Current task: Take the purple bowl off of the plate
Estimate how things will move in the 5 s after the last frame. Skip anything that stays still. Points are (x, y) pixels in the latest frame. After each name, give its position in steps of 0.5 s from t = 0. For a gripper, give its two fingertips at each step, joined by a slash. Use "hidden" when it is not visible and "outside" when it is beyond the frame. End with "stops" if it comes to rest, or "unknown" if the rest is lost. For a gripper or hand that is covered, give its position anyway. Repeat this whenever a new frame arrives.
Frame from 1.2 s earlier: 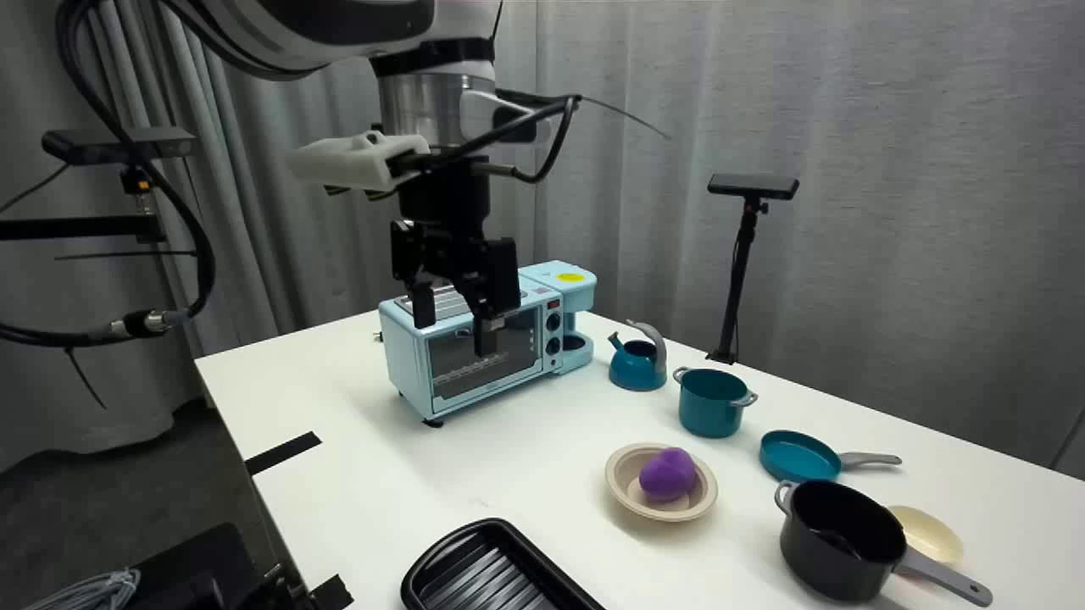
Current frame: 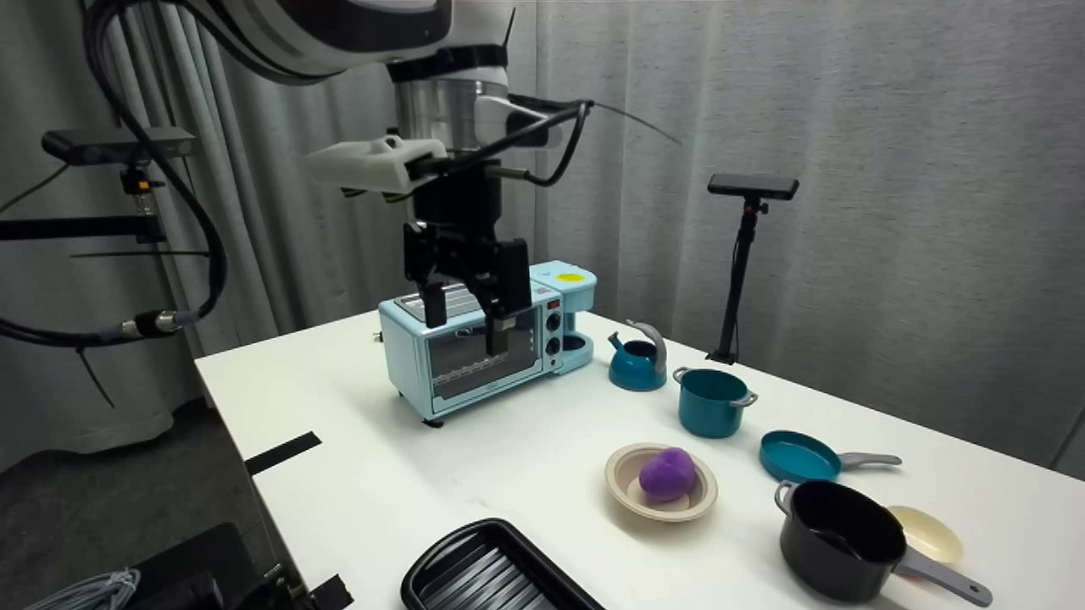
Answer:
purple egg-shaped toy: (666, 474) (666, 474) (666, 474) (666, 474) (661, 475) (666, 454) (660, 408) (604, 375) (544, 392) (512, 441) (509, 475)
gripper: (496, 352)/(441, 327) (578, 358)/(520, 334) (642, 405)/(587, 381) (681, 456)/(626, 431) (678, 494)/(631, 472) (678, 481)/(657, 471) (677, 428)/(665, 424) (611, 383)/(600, 379) (539, 407)/(529, 404) (515, 456)/(504, 452) (515, 496)/(500, 489)

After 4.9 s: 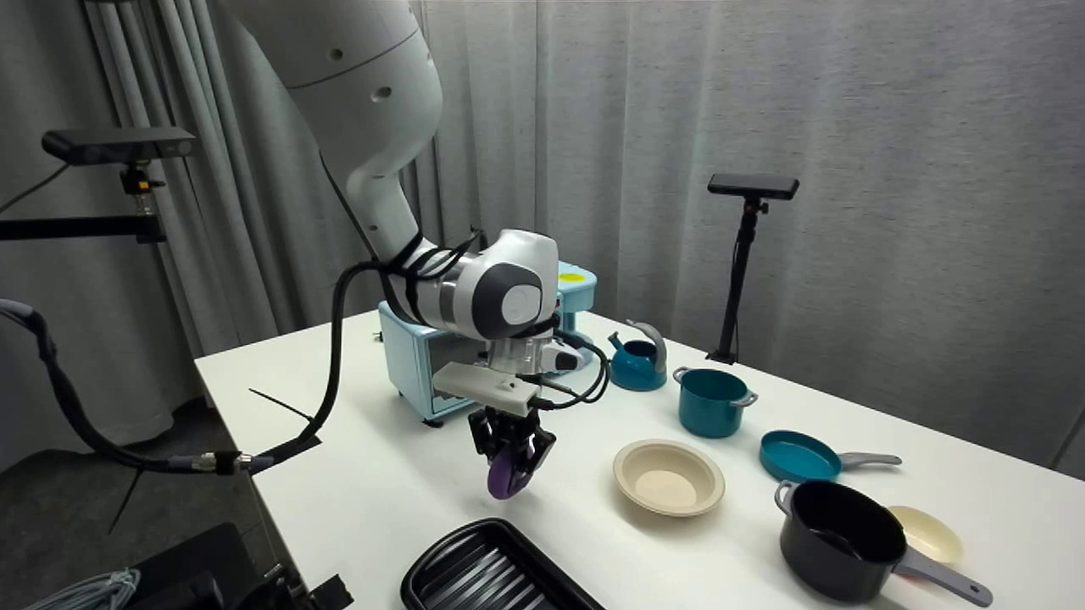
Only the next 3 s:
purple egg-shaped toy: (507, 471) (516, 488) stops
gripper: (511, 486)/(500, 482) (534, 505)/(497, 490) (549, 475)/(496, 458) (559, 424)/(503, 409) (567, 401)/(508, 385) stops

